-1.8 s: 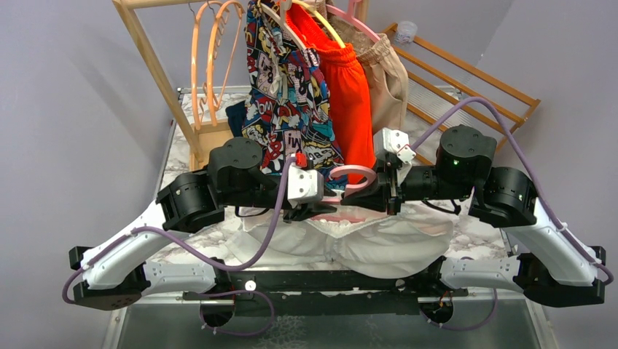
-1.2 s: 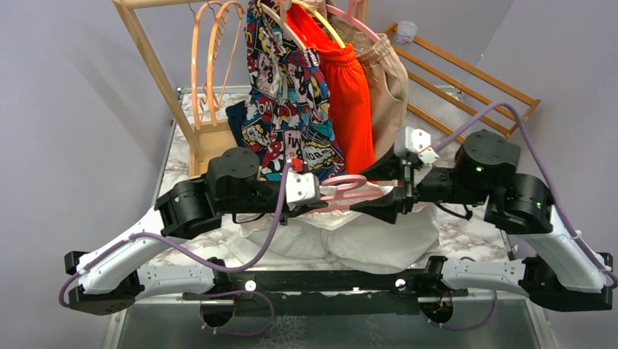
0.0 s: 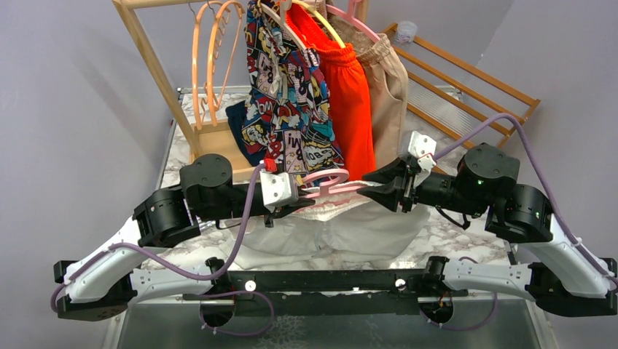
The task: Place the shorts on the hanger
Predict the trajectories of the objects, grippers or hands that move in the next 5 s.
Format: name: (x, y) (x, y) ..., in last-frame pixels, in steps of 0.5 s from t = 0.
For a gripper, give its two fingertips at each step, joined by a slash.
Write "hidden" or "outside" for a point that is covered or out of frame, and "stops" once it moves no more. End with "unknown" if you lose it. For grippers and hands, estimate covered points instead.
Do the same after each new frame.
white shorts: (329, 225) (323, 226) (330, 228) (336, 230) (339, 231) (338, 231) (337, 230) (336, 223) (331, 205) (320, 193) (300, 169)
pink hanger: (322, 192) (312, 194) (322, 199) (330, 201) (336, 202) (335, 202) (334, 202) (335, 187) (333, 149) (302, 130) (292, 101)
robot's left gripper: (315, 198)/(315, 199) (305, 201)/(305, 202) (314, 207)/(314, 208) (323, 208)/(323, 209) (326, 209)/(326, 210) (326, 210)/(326, 211) (325, 212)/(325, 213) (315, 178)/(319, 222) (224, 155)/(246, 198) (212, 161)/(241, 188) (186, 158)/(216, 181)
robot's right gripper: (359, 185)/(362, 175) (363, 186)/(369, 171) (357, 198)/(359, 168) (337, 218)/(333, 193) (331, 220)/(329, 201) (335, 220)/(333, 203) (330, 209)/(330, 208) (332, 197)/(332, 197) (331, 159)/(331, 158) (304, 137)/(304, 137) (285, 107)/(285, 107)

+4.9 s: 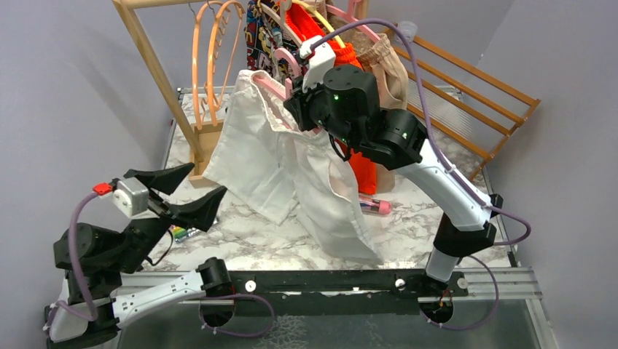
white shorts: (295, 164) (322, 189) (337, 206) (341, 214) (339, 217) (337, 220) (335, 223) (335, 225) (336, 223) (337, 215) (325, 197)
pink hanger: (288, 94) (309, 134) (320, 160) (319, 174) (317, 179) (314, 185) (311, 192) (309, 198) (309, 195) (307, 180) (302, 142)
robot's left gripper: (195, 164)/(225, 186) (253, 136)/(280, 174) (298, 149)/(311, 191) (305, 152)/(316, 189) (310, 170)/(313, 182) (312, 187)/(313, 188) (304, 195)/(305, 197) (304, 202)/(304, 204) (305, 204)/(305, 205) (293, 180)/(298, 215) (210, 161)/(233, 203)
robot's right gripper: (286, 102)/(287, 102) (298, 152)/(299, 151) (321, 168)/(322, 167) (319, 180)/(319, 179) (318, 183)/(318, 183) (321, 199)/(323, 180) (360, 206)/(364, 175) (363, 215)/(365, 187) (358, 205)/(359, 198) (356, 198)/(356, 195) (343, 159)/(345, 156)

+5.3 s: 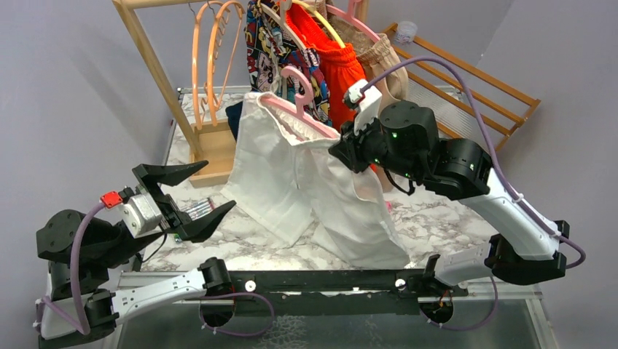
white shorts: (315, 180) (289, 147) (278, 125) (270, 114) (270, 109) (270, 106) (270, 106) (268, 107) (266, 108) (264, 113) (265, 116)
pink hanger: (299, 110) (289, 74) (274, 42) (263, 30) (267, 23) (262, 19) (260, 19) (254, 20) stops
robot's left gripper: (210, 162)/(235, 199) (195, 165)/(223, 197) (190, 168)/(218, 198) (205, 172)/(231, 200) (213, 175)/(238, 202) (219, 178)/(243, 204) (219, 175)/(244, 202) (222, 173)/(247, 200) (222, 174)/(247, 201) (217, 176)/(242, 202) (206, 179)/(232, 198)
robot's right gripper: (331, 147)/(333, 145) (300, 120)/(303, 119) (283, 91)/(286, 91) (266, 73)/(269, 72) (269, 62)/(272, 61) (263, 60)/(266, 60) (262, 58)/(265, 58) (258, 61)/(260, 60) (247, 64)/(255, 62) (249, 60)/(264, 57) (279, 85)/(305, 73)

